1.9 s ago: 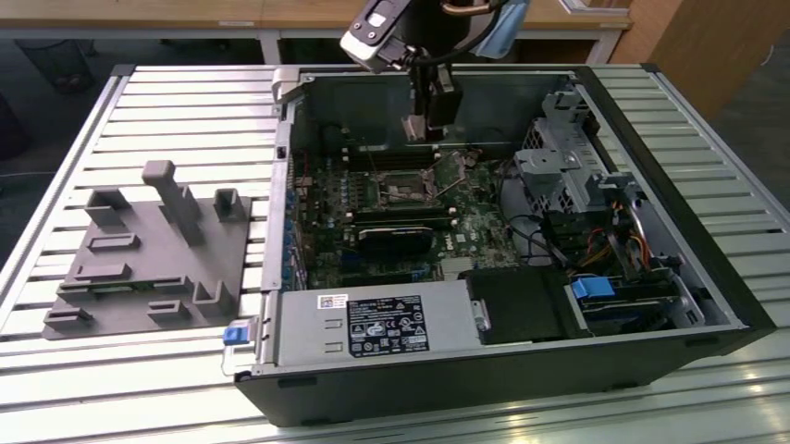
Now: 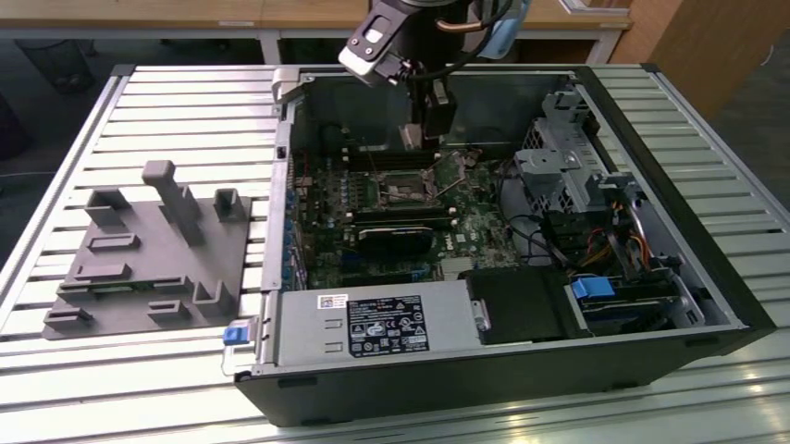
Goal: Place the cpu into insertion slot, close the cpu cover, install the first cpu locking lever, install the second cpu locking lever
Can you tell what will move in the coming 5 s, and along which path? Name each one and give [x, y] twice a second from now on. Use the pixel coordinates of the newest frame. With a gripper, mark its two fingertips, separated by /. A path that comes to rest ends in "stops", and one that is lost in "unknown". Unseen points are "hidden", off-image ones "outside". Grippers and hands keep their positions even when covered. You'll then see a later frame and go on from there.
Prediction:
silver square CPU: [416, 136] [416, 137] [415, 139] [414, 142] [413, 146] [412, 149] [411, 152] [410, 155] [409, 158] [407, 163] [406, 168]
gripper: [428, 164]/[420, 141] [428, 165]/[420, 142] [427, 166]/[419, 143] [426, 169]/[418, 145] [425, 171]/[417, 148] [423, 175]/[416, 152] [422, 177]/[415, 155] [420, 180]/[414, 158] [418, 184]/[412, 161] [416, 188]/[410, 166] [415, 192]/[410, 170]

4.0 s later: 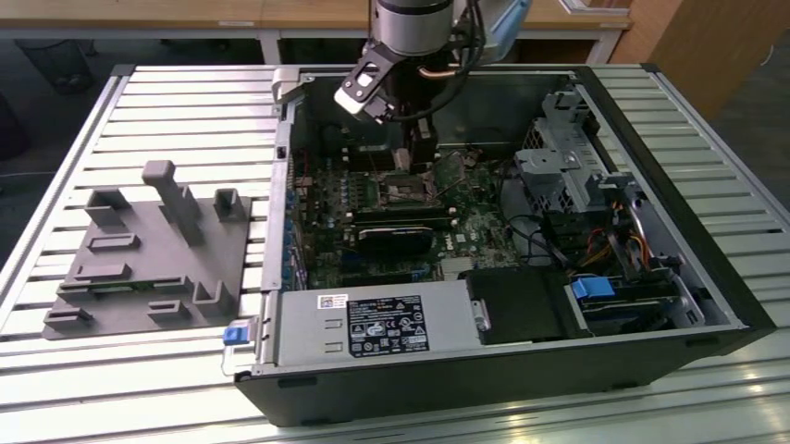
silver square CPU: [409, 158] [407, 163] [406, 168] [406, 171] [405, 175] [405, 179] [405, 181] stops
gripper: [418, 184]/[412, 161] [416, 188]/[410, 166] [415, 192]/[410, 170] [415, 195]/[410, 173] [414, 199]/[409, 177] [412, 201]/[407, 179] [412, 203]/[407, 181] stops

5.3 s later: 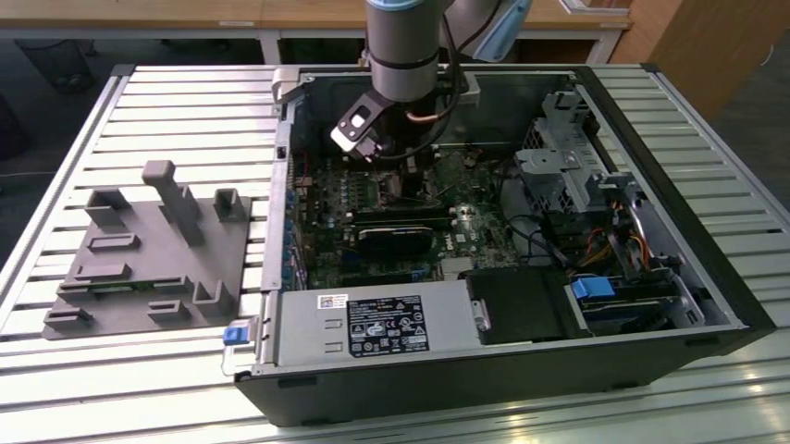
gripper: [410, 208]/[406, 186] [410, 209]/[406, 187] [410, 209]/[406, 188] [410, 209]/[406, 188] [410, 210]/[405, 186] [410, 210]/[406, 185] [410, 208]/[406, 183] [410, 205]/[406, 182] [409, 199]/[407, 187] [409, 193]/[408, 190] [408, 191]/[408, 190]

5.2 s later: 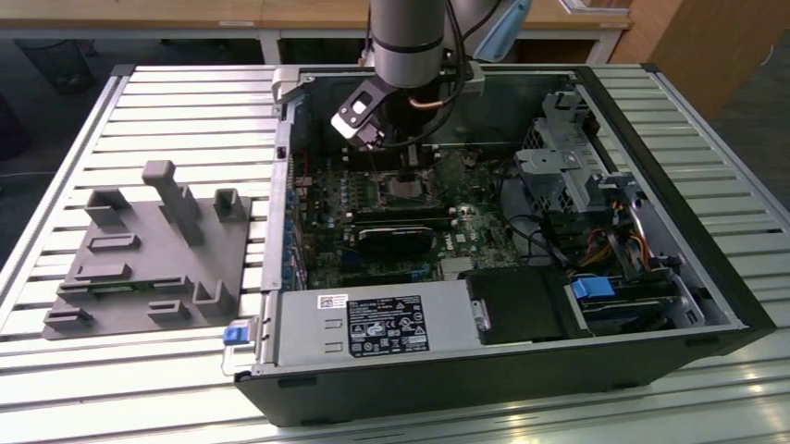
gripper: [408, 190]/[408, 190] [408, 190]/[408, 189] [408, 189]/[408, 189] [408, 188]/[408, 188] [408, 187]/[408, 187] [409, 180]/[409, 180] [409, 176]/[409, 176] stops

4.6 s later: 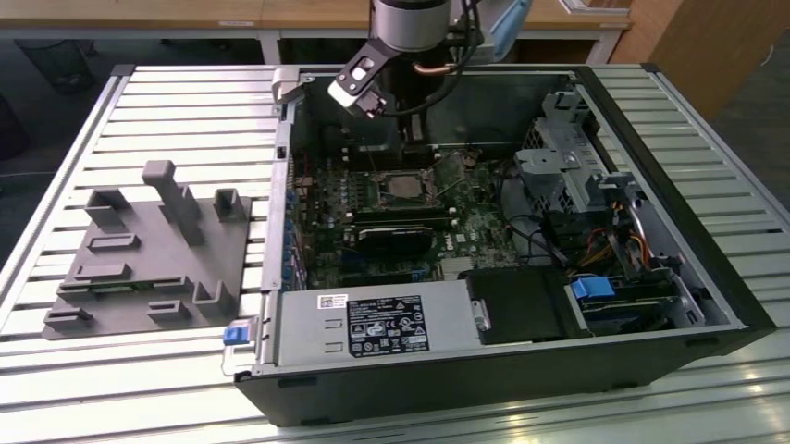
gripper: [410, 173]/[410, 172] [417, 174]/[417, 173] [430, 173]/[430, 172] [433, 172]/[432, 172] [437, 172]/[437, 171] [439, 172]/[439, 171] [444, 171]/[443, 171] [446, 171]/[446, 170] [448, 171]/[448, 170] [452, 170]/[452, 170] [456, 170]/[456, 170]

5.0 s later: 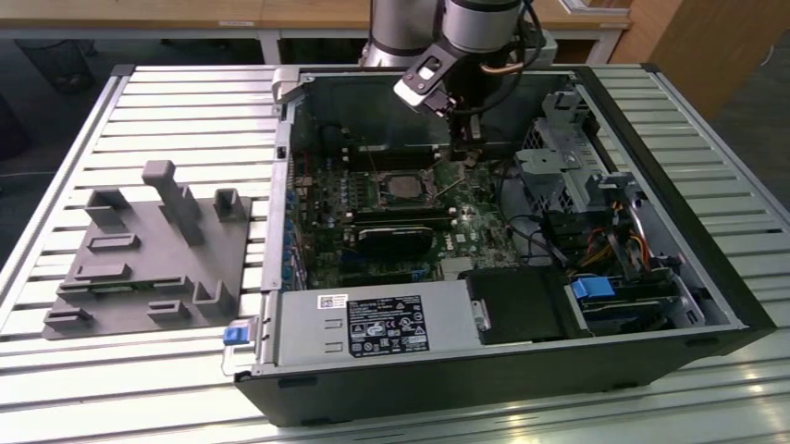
gripper: [456, 170]/[456, 170] [460, 170]/[459, 169] [461, 170]/[461, 169] [464, 170]/[464, 169] [466, 170]/[466, 169] stops

